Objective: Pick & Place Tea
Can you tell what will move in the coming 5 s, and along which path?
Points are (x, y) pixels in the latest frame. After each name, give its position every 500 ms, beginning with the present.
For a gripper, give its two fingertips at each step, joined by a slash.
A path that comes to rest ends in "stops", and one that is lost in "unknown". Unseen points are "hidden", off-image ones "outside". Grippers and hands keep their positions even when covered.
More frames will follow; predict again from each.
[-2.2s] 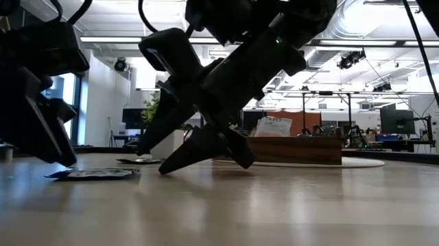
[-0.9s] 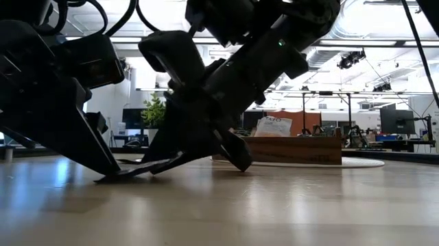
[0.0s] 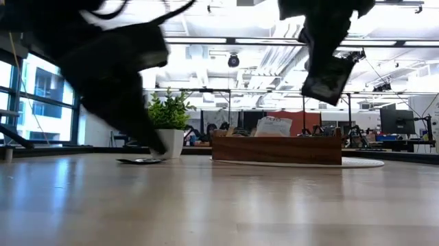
dark tea bag packet: (328, 79) (320, 107) (318, 120) (317, 132) (316, 143) stops
robot's left gripper: (164, 152)/(165, 152) (174, 87)/(176, 88) (129, 24)/(130, 19) (108, 31)/(109, 25) (106, 32)/(108, 26) (103, 69)/(105, 61) (62, 52)/(52, 29) outside outside (26, 156)/(6, 154) (55, 167)/(46, 162)
robot's right gripper: (310, 79)/(310, 79) (306, 107)/(306, 107) (303, 121)/(303, 121) (304, 129)/(303, 129) (310, 127)/(306, 126) (222, 95)/(222, 96) (131, 66)/(136, 72) (117, 81)/(122, 89) (122, 91)/(127, 98) (122, 93)/(128, 99) (129, 128)/(138, 133)

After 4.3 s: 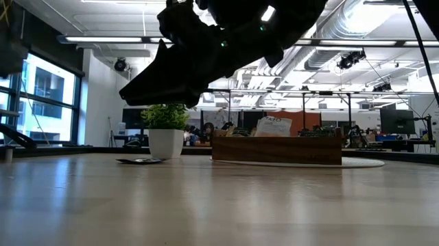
dark tea bag packet: hidden hidden (47, 176) (53, 169) (109, 159) (136, 150) (193, 141) (261, 131) (315, 125) (315, 133) (315, 141)
robot's left gripper: outside (58, 167)/(51, 165) (51, 147)/(37, 138) outside (69, 187)/(69, 187) (81, 186)/(81, 186) (90, 182)/(90, 182) (111, 176)/(111, 177) (122, 175)/(122, 175) (132, 162)/(133, 163) (114, 146)/(116, 147)
robot's right gripper: (122, 92)/(127, 98) (127, 104)/(134, 111) (127, 136)/(136, 143) (108, 143)/(119, 153) (106, 150)/(117, 161) (124, 154)/(124, 155) (268, 97)/(268, 97) (311, 122)/(311, 122) (314, 129)/(314, 129) (317, 119)/(314, 119) (231, 75)/(233, 83)

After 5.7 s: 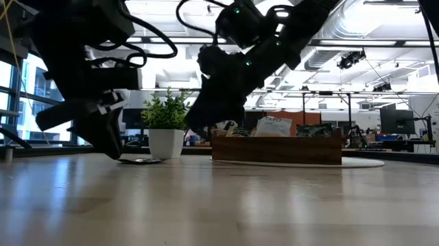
dark tea bag packet: (141, 161) (141, 161) (140, 161) (149, 160) (171, 146) (185, 135) (191, 141) (209, 147) (230, 8) (215, 3) (211, 15)
robot's left gripper: (122, 153)/(120, 156) (129, 153)/(120, 164) (131, 167)/(127, 173) (139, 172)/(139, 172) (172, 141)/(172, 141) (187, 121)/(187, 121) (190, 126)/(190, 124) (193, 130)/(193, 123) (225, 76)/(214, 63) (227, 27)/(210, 4) (221, 28)/(203, 3)
robot's right gripper: (185, 122)/(190, 127) (184, 120)/(188, 125) (182, 119)/(187, 124) (186, 123)/(189, 127) (190, 126)/(188, 123) (198, 132)/(195, 126) (196, 129)/(196, 128) (217, 142)/(217, 142) outside outside (230, 4)/(230, 4)

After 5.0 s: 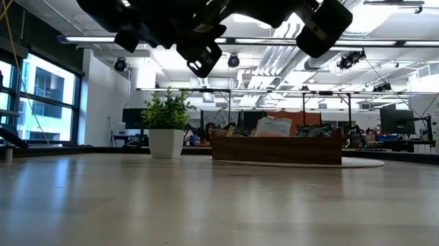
dark tea bag packet: (211, 15) (215, 16) (215, 16) (254, 66) (260, 54) (264, 47) (263, 38) (276, 54) (307, 91) (316, 125) (316, 142)
robot's left gripper: (221, 28)/(203, 3) (213, 29)/(207, 21) (210, 24)/(210, 23) (240, 66)/(240, 66) (252, 48)/(252, 48) (251, 51)/(251, 51) (255, 39)/(255, 39) (251, 52)/(252, 49) (244, 68)/(248, 61) (243, 70)/(247, 63) (242, 72)/(246, 67)
robot's right gripper: (230, 4)/(230, 4) (228, 1)/(228, 1) (231, 1)/outside (279, 51)/(274, 51) (287, 41)/(288, 44) (276, 29)/(277, 38) (272, 45)/(273, 48) (276, 46)/(276, 46) (336, 89)/(336, 89) (328, 123)/(328, 123) (327, 124)/(324, 124)

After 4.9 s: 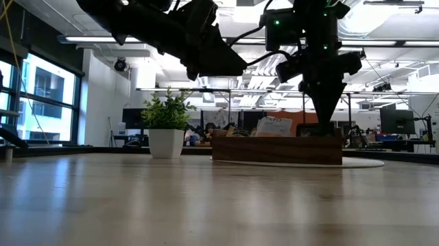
robot's left gripper: (242, 72)/(246, 66) (196, 50)/(199, 44) (121, 33)/(120, 25) (114, 38)/(109, 30) (114, 68)/(107, 62) (112, 70)/(104, 64) stops
robot's right gripper: (326, 124)/(324, 124) (316, 66)/(313, 71) outside/(314, 9) (357, 10)/(346, 18) (351, 46)/(343, 51) (349, 53)/(342, 58) stops

